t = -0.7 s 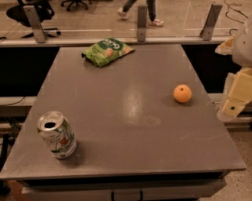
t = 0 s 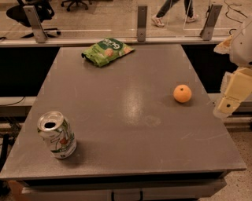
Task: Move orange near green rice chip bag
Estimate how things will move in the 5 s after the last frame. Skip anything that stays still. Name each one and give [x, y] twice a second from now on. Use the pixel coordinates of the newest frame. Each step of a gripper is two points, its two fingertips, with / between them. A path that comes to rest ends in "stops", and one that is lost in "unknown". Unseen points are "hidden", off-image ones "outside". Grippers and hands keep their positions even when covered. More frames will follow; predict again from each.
orange: [182, 93] [182, 93] [182, 93] [182, 93] [182, 93] [182, 93] [182, 90] [184, 80] [180, 73] [168, 68] [149, 59]
robot gripper: [219, 114]/[215, 49] [210, 109]/[212, 52] [203, 108]/[207, 57] [196, 108]/[202, 62] [189, 109]/[196, 68] [180, 106]/[185, 80] [178, 100]/[182, 82] [179, 90]/[183, 73] [175, 82]/[180, 65] [162, 77]/[167, 61] [144, 67]/[149, 52]

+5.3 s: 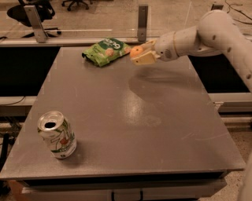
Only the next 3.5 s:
orange: [137, 53] [129, 51] [124, 52] [121, 54] [120, 55] stops
robot gripper: [132, 61]/[137, 47] [125, 58]/[130, 45] [119, 58]/[126, 46] [115, 63]/[123, 47] [108, 70]/[120, 44] [110, 69]/[123, 44] [123, 63]/[138, 37] [133, 58]/[150, 30]

